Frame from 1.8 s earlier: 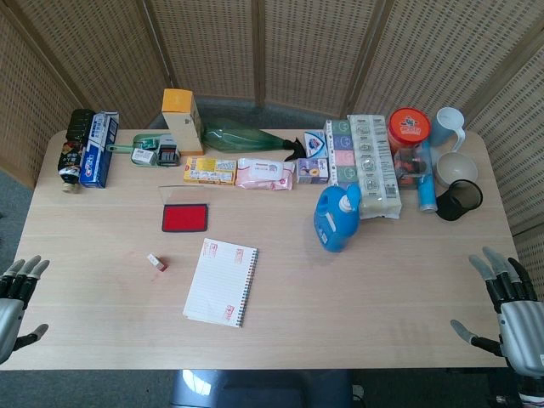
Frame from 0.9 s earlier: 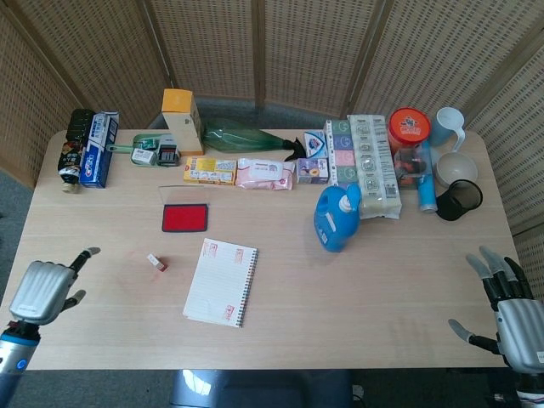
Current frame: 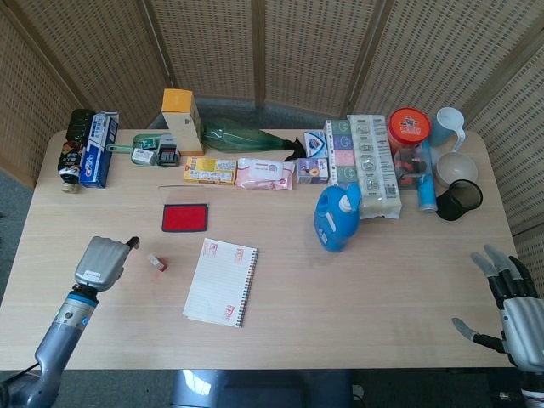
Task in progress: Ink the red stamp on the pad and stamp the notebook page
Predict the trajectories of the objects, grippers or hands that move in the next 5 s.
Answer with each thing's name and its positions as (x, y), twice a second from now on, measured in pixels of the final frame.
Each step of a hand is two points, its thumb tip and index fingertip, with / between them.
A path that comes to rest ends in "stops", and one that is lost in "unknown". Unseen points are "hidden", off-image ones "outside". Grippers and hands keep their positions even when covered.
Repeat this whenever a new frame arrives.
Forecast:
small white and red stamp: (157, 263) (157, 263) (157, 263) (157, 263) (157, 263) (157, 263) (160, 261) (158, 241) (164, 220) (174, 213) (179, 212)
left robot hand: (122, 269)/(137, 247) (146, 266)/(158, 249) (150, 267)/(161, 251) (153, 267)/(164, 252) (154, 267)/(164, 251) (156, 266)/(165, 251) (157, 265)/(164, 253) (154, 245)/(162, 233) (161, 223)/(170, 212) (171, 216)/(180, 206) (176, 215)/(185, 206)
right robot hand: (453, 319)/(472, 253) (454, 318)/(473, 252) (456, 317)/(476, 252) (456, 317)/(477, 252) (456, 317)/(478, 251) (456, 316)/(478, 251) (457, 316)/(478, 251) (458, 315)/(478, 250) (461, 306)/(483, 242) (464, 299)/(487, 236) (466, 297)/(490, 235)

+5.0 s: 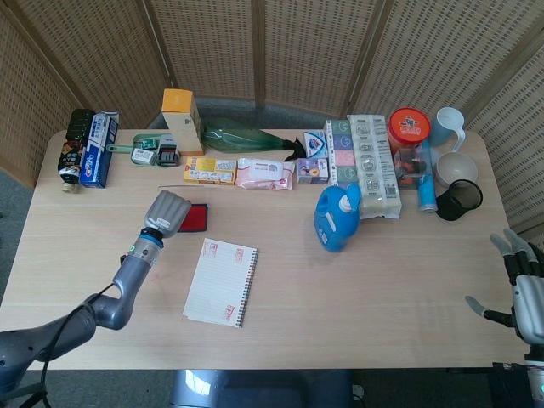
small white and red stamp: (179, 212) (182, 212) (183, 212) (186, 211) (192, 244) (192, 282) (192, 300) (193, 303) (193, 303) (194, 303) (193, 299)
left robot hand: (176, 215)/(185, 206) (178, 215)/(187, 207) (179, 215)/(189, 207) (182, 214)/(194, 203) (187, 246)/(201, 236) (187, 284)/(201, 275) (187, 302)/(202, 295) (189, 306)/(203, 300) (190, 307)/(203, 301) (191, 307)/(205, 301) (190, 302)/(205, 296)

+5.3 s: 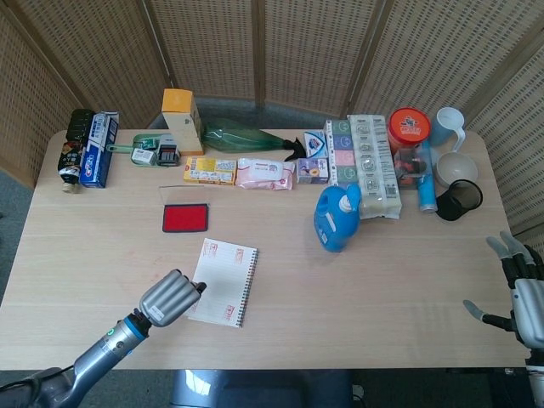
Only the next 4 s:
small white and red stamp: (190, 292) (162, 263) (146, 259) (148, 261) (152, 261) (155, 261) stops
left robot hand: (186, 296)/(201, 288) (157, 266)/(172, 255) (142, 260)/(153, 248) (144, 262)/(155, 250) (148, 262)/(159, 250) (151, 263)/(163, 249) (150, 263)/(165, 245) (133, 262)/(147, 232) (91, 273)/(110, 216)
right robot hand: (464, 301)/(487, 238) (462, 302)/(485, 239) (459, 302)/(480, 239) (459, 302)/(480, 239) (460, 302)/(481, 239) (460, 302)/(482, 239) (461, 302)/(483, 239) (459, 303)/(480, 240) (455, 306)/(474, 242)

